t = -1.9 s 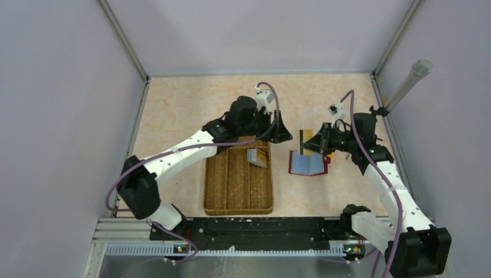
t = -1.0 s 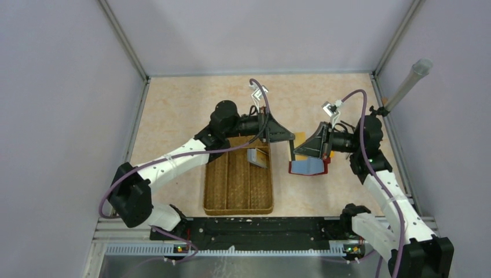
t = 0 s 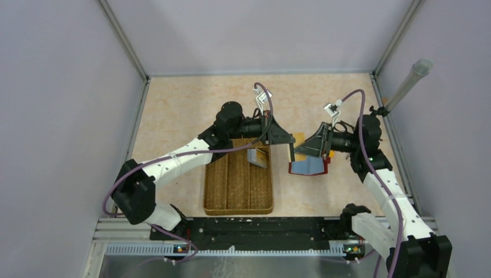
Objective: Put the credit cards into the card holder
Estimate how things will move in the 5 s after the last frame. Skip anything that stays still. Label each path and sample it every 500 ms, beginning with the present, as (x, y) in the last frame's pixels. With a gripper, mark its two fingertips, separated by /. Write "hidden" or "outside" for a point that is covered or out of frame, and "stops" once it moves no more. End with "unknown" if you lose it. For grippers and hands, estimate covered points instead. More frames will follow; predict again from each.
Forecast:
gold card with black stripe: (297, 147) (296, 147) (296, 147) (305, 148) (316, 155) (315, 162) (311, 163) (310, 162) stops
robot's left gripper: (295, 139)/(295, 139) (293, 140)/(293, 140) (293, 140)/(293, 140) (286, 140)/(295, 141) (296, 148)/(310, 149) (288, 158)/(302, 159) (287, 161)/(297, 162) (286, 159)/(295, 160) stops
robot's right gripper: (294, 148)/(295, 147) (297, 146)/(297, 145) (297, 145)/(297, 145) (302, 141)/(302, 141) (321, 157)/(321, 157) (315, 163)/(315, 163) (311, 163)/(311, 163) stops

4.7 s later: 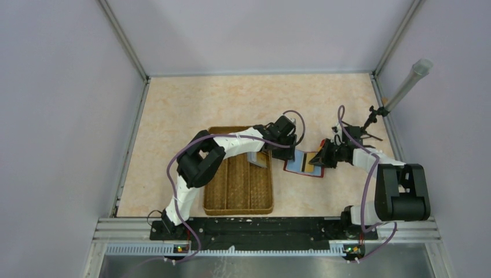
robot's left gripper: (286, 159)/(294, 160) (286, 159)/(293, 160) (286, 159)/(293, 160) (287, 160)/(293, 161) (288, 161)/(294, 162) (288, 161)/(294, 162) (289, 162)/(294, 162) (289, 154)/(302, 157) (259, 130)/(277, 132) (205, 133)/(226, 133) (202, 134)/(223, 134)
robot's right gripper: (310, 163)/(310, 163) (309, 163)/(309, 163) (305, 162)/(305, 162) (308, 161)/(312, 163) (310, 162)/(314, 163) (307, 164)/(310, 166) (303, 163)/(305, 164) (309, 151)/(317, 153) (299, 145)/(308, 145) (252, 158)/(261, 153) (254, 164)/(263, 156)

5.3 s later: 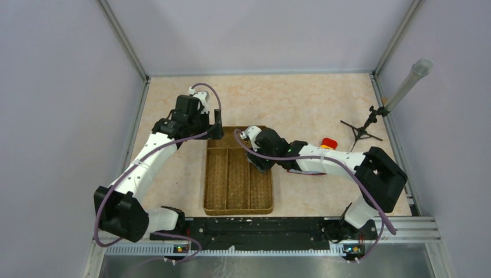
gold card with black stripe: hidden hidden hidden hidden hidden (267, 145) (262, 160) (262, 159) (264, 154) (284, 150) (298, 145)
robot's left gripper: (202, 134)/(223, 134) (201, 134)/(222, 134) (202, 134)/(223, 134) (202, 134)/(223, 134) (208, 136)/(227, 137) (241, 144)/(251, 153) (256, 156)/(257, 158) (261, 159)/(261, 159) (261, 152)/(261, 152) (280, 151)/(280, 151) (297, 139)/(297, 139)
robot's right gripper: (256, 165)/(263, 157) (258, 166)/(262, 162) (259, 164)/(260, 163) (266, 159)/(266, 159) (271, 145)/(271, 145) (274, 143)/(274, 143) (265, 160)/(265, 160) (280, 147)/(285, 144) (300, 146)/(308, 146) (323, 152)/(338, 158) (319, 161)/(331, 165)

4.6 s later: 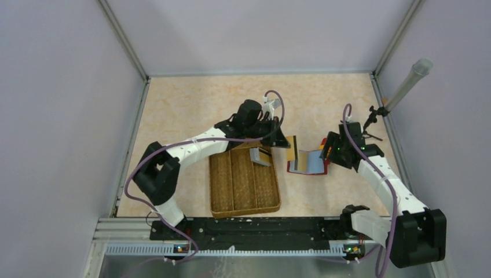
gold card with black stripe: (292, 148) (300, 144) (300, 157) (302, 160) (302, 161) (302, 161) (302, 160) (303, 161) stops
robot's left gripper: (289, 145)/(289, 145) (298, 143)/(298, 143) (299, 154)/(299, 154) (302, 159)/(302, 159) (302, 159)/(302, 159) (301, 158)/(301, 158) (302, 157)/(302, 157) stops
robot's right gripper: (322, 156)/(338, 161) (319, 163)/(328, 166) (322, 165)/(324, 165) stops

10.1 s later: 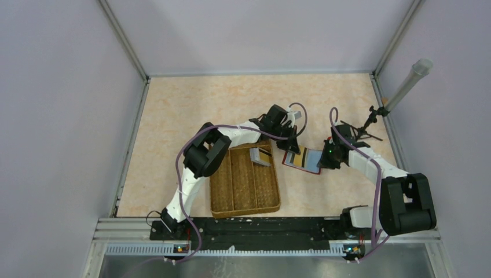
robot's left gripper: (299, 153)/(299, 153) (300, 154)/(300, 154) (301, 155)/(301, 155) (302, 156)/(302, 156) (303, 157)/(303, 157) (303, 157)/(303, 157) (305, 158)/(305, 158) (306, 158)/(309, 158) (301, 156)/(311, 156) (293, 151)/(305, 153) (293, 158)/(304, 158)

